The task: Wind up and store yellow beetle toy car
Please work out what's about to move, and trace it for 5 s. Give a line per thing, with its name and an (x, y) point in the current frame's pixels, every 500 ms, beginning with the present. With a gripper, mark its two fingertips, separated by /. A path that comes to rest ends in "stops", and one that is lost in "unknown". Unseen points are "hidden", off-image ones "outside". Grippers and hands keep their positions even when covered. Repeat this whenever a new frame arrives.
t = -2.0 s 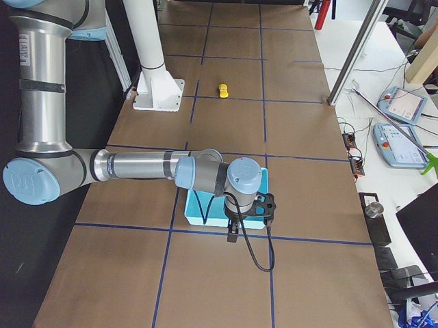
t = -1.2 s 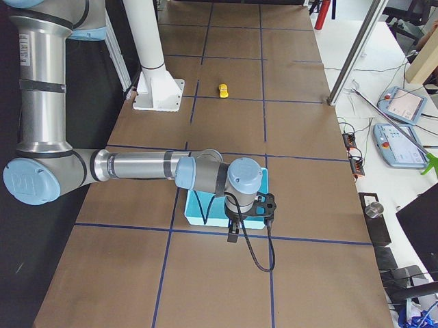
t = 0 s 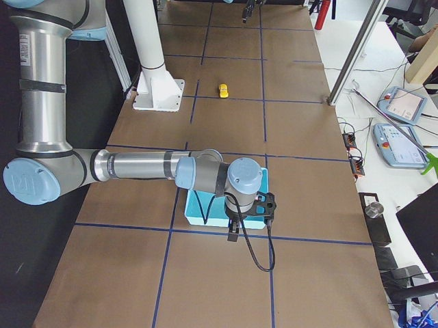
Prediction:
robot's left gripper: (253, 25)/(248, 30) (255, 39)/(247, 44) (252, 55)/(242, 57) (244, 70)/(232, 71) (236, 81)/(222, 80) (235, 87)/(220, 87) (239, 92)/(224, 92) (237, 96)/(223, 96) (233, 97)/(219, 98) (229, 100)/(221, 100) (233, 99)/(225, 99)

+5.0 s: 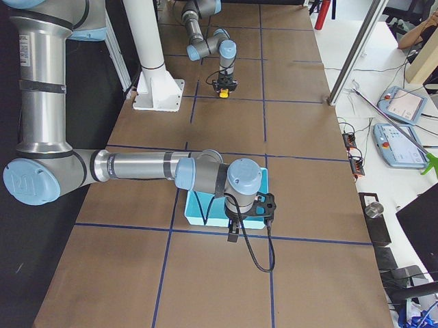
yellow beetle toy car: (224, 91) (236, 89) (238, 93) (240, 96) (240, 98) (239, 98) (239, 98) (239, 94) (238, 91) (238, 88) (238, 86)
robot's left gripper: (233, 99)/(225, 99) (245, 100)/(237, 100) (246, 105)/(238, 104) (246, 107)/(237, 107) (244, 107)/(236, 107) (244, 107)/(236, 107) (244, 107)/(236, 107) (245, 104)/(237, 104) (245, 101)/(237, 100) (244, 96)/(236, 96) (244, 92)/(236, 92)

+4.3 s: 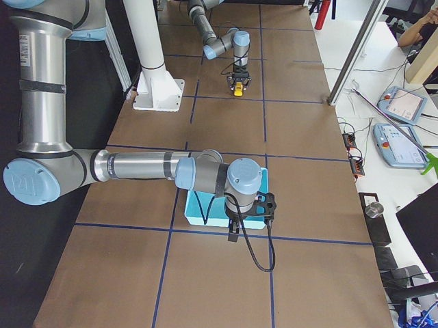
yellow beetle toy car: (238, 89) (238, 87) (238, 85) (236, 94) (231, 124) (227, 160) hidden hidden hidden hidden (226, 165)
robot's left gripper: (244, 98)/(236, 98) (244, 93)/(236, 93) (244, 92)/(236, 91) (247, 90)/(233, 90) (249, 89)/(235, 89) (252, 87)/(238, 87) (255, 84)/(242, 85) (265, 71)/(252, 73) (267, 58)/(255, 59) (270, 33)/(261, 37) (254, 14)/(251, 18)
robot's right gripper: (235, 210)/(232, 235) (235, 210)/(233, 235) (235, 210)/(233, 235) (236, 210)/(233, 235) (236, 210)/(233, 235) (236, 210)/(233, 235) (235, 210)/(232, 235) (236, 209)/(234, 234) (242, 193)/(243, 217) (247, 160)/(256, 179) (238, 146)/(252, 160)

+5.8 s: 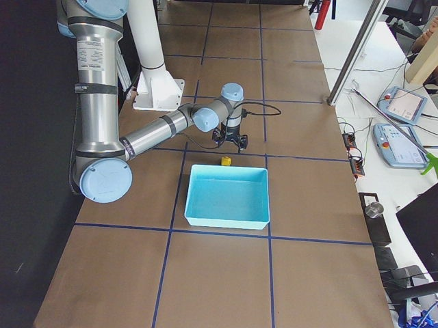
yellow beetle toy car: (226, 165) (226, 165) (226, 165) (225, 162) (224, 156) (223, 149) (221, 146) (220, 156) (220, 174) (221, 192) (221, 204)
robot's right gripper: (220, 148)/(238, 153) (218, 158)/(236, 161) (217, 162)/(235, 165) (215, 164)/(233, 167) (216, 166)/(229, 168) (220, 159)/(229, 161) (218, 143)/(227, 145) (213, 172)/(223, 173) (216, 199)/(226, 200) (218, 202)/(228, 203) (217, 204)/(227, 205)

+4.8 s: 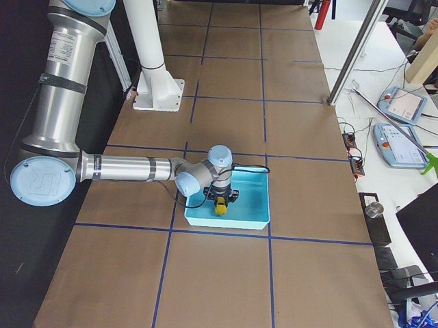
robot's right gripper: (217, 203)/(226, 204) (218, 203)/(228, 204) (214, 198)/(232, 199) (213, 196)/(234, 203) (215, 207)/(232, 224) (213, 213)/(214, 239) (214, 221)/(208, 248) (220, 231)/(217, 259) (222, 230)/(220, 258) (223, 217)/(222, 243) (221, 212)/(220, 238)

